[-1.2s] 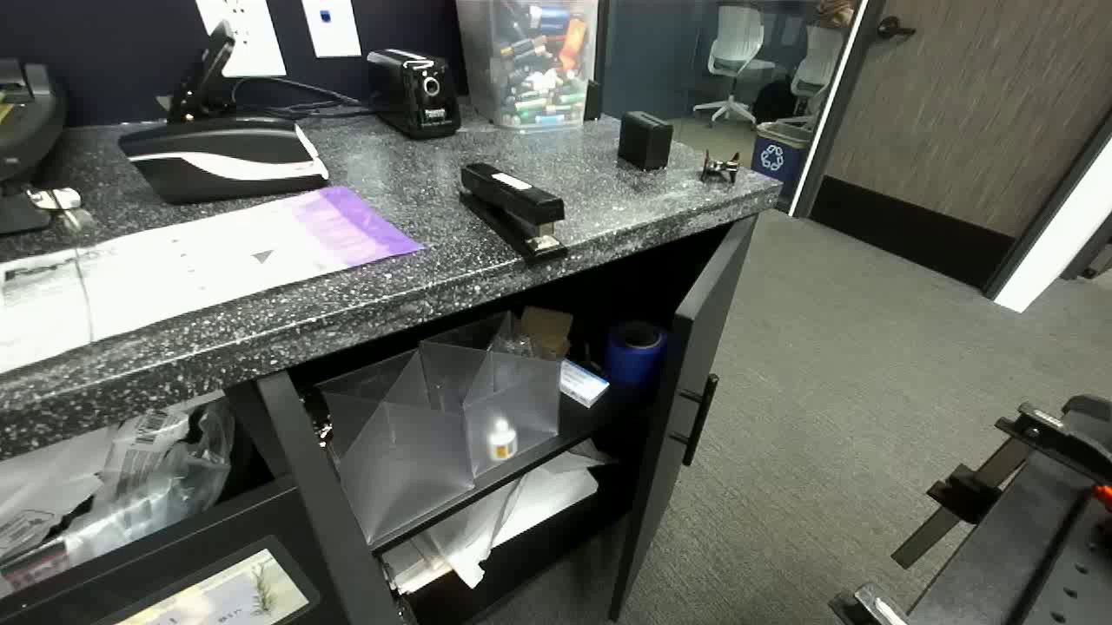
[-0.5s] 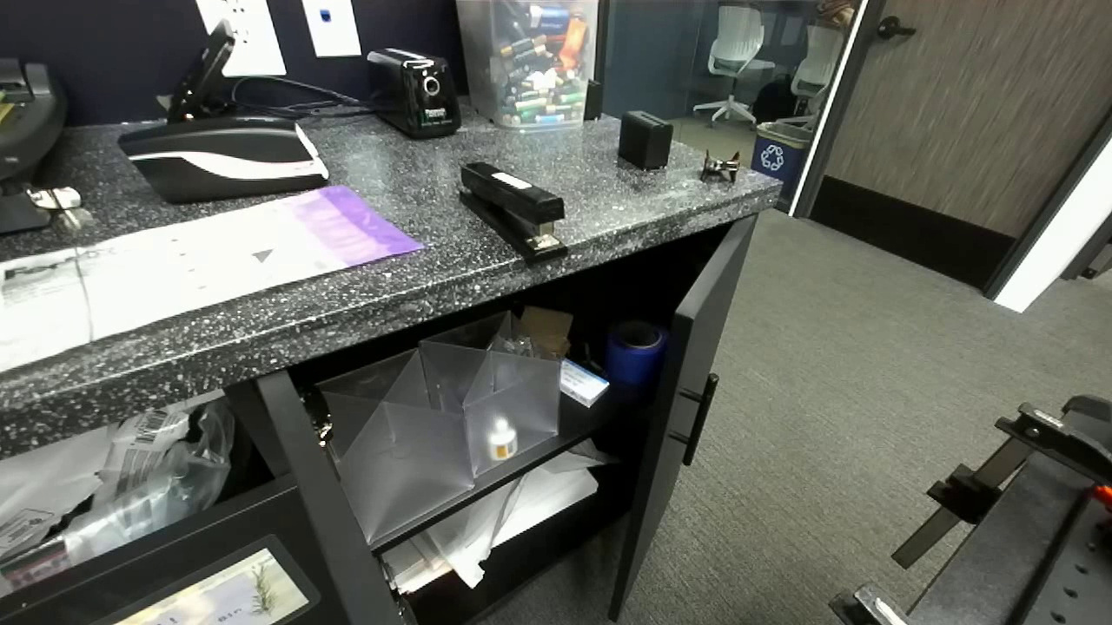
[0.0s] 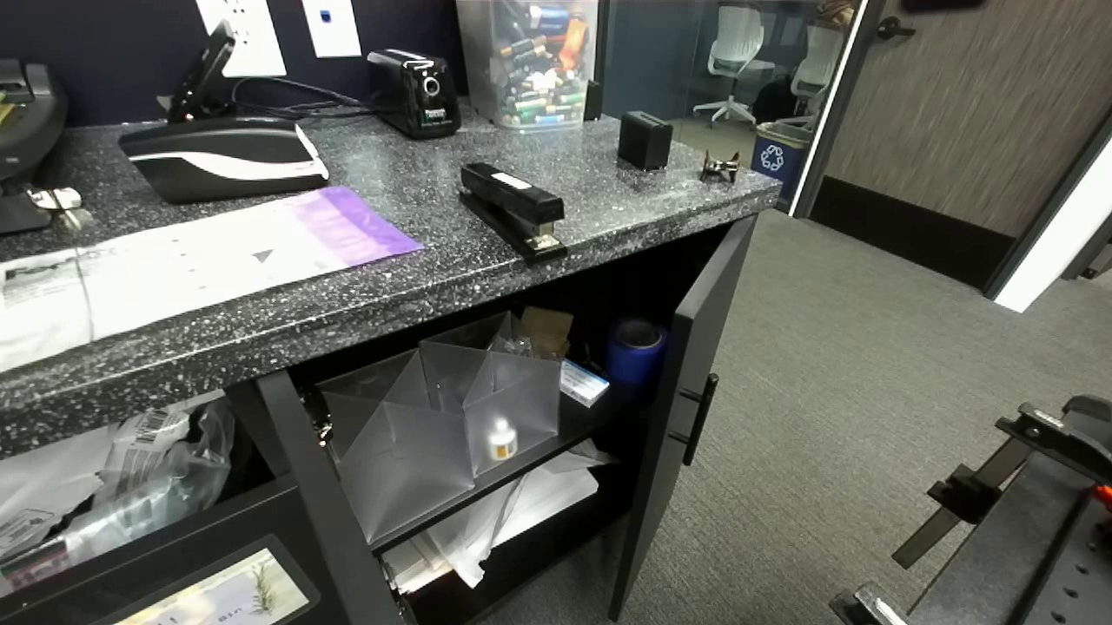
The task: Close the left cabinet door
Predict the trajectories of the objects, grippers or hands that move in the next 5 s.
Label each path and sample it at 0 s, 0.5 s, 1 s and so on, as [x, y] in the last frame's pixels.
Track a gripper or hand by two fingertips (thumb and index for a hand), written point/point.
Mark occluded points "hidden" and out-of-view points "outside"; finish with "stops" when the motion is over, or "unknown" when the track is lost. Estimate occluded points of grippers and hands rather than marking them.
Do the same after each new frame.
black cabinet door: [339, 521] [339, 521] [339, 521] [339, 521] [339, 521] [343, 522] [394, 539] [424, 550] hidden hidden hidden
black Robotiq gripper: outside [461, 249]/[655, 202] [180, 480]/[449, 358] [146, 619]/[386, 494] [102, 623]/[317, 575] [132, 623]/[329, 616] [198, 623]/[381, 623] outside outside outside outside
human hand: outside outside outside outside outside outside outside outside [728, 339]/[709, 349] [638, 353]/[618, 361] [599, 354]/[578, 360]

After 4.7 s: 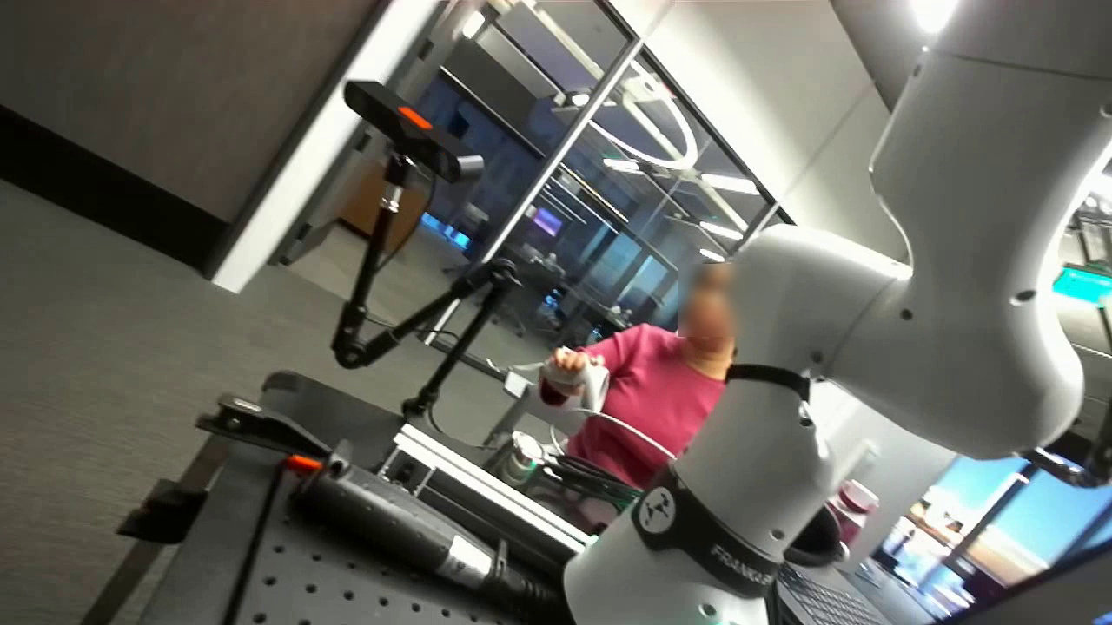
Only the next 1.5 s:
human hand: [598, 359]/[577, 366] [600, 351]/[579, 357] [607, 338]/[587, 344] [617, 325]/[598, 332]

